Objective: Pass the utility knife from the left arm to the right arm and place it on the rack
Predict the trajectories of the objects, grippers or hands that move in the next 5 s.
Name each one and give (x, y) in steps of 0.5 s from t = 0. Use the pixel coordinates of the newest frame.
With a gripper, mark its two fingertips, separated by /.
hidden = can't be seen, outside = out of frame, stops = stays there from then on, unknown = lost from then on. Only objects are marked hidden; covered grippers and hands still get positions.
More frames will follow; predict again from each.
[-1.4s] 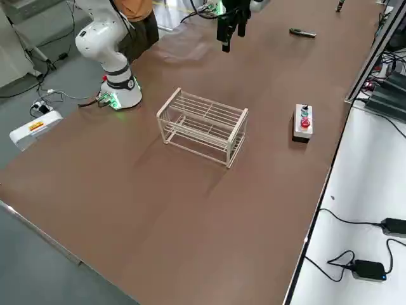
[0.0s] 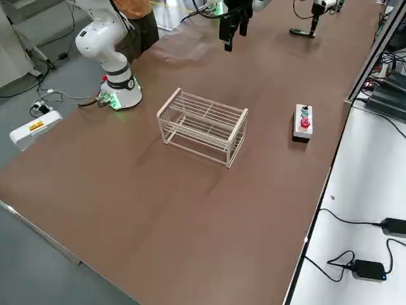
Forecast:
green utility knife: (303, 33) (303, 33) (303, 33) (303, 33) (303, 33) (304, 28) (305, 21) (306, 12) (297, 4) hidden hidden
left gripper: (228, 51)/(243, 36) (228, 51)/(243, 36) (230, 49)/(244, 34) (233, 46)/(246, 30) (237, 44)/(247, 30) (241, 40)/(251, 25) (254, 27)/(261, 14) (270, 12)/(273, 1) outside outside outside
right gripper: (311, 37)/(313, 30) (310, 37)/(313, 32) (309, 37)/(311, 33) (308, 37)/(310, 33) (308, 36)/(310, 32) (310, 31)/(311, 28) (312, 24)/(313, 20) (313, 16)/(315, 12) (305, 8)/(307, 5) outside outside

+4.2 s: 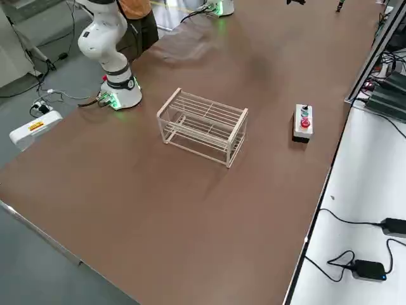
green utility knife: (294, 1) hidden hidden hidden hidden hidden hidden hidden hidden (288, 6) (273, 33)

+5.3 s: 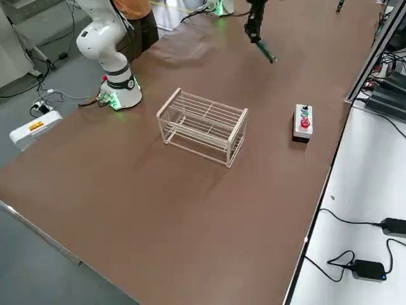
green utility knife: (265, 50) (235, 80) (222, 96) (220, 100) (218, 104) (216, 108) (215, 110) stops
left gripper: (254, 43)/(259, 40) (224, 75)/(229, 71) (211, 91)/(216, 87) (209, 96)/(214, 93) (207, 101)/(211, 97) (205, 105)/(209, 101) (203, 109)/(208, 105) (202, 114)/(207, 107) (202, 101)/(209, 91) (202, 88)/(212, 75) (201, 76)/(214, 59)

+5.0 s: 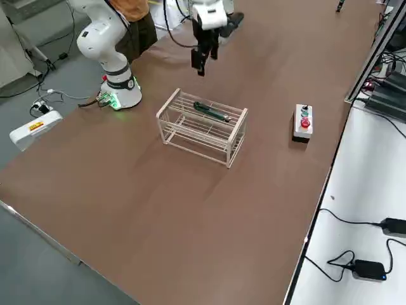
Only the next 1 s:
left gripper: (201, 76)/(214, 59) (210, 62)/(224, 46) (218, 48)/(234, 32)

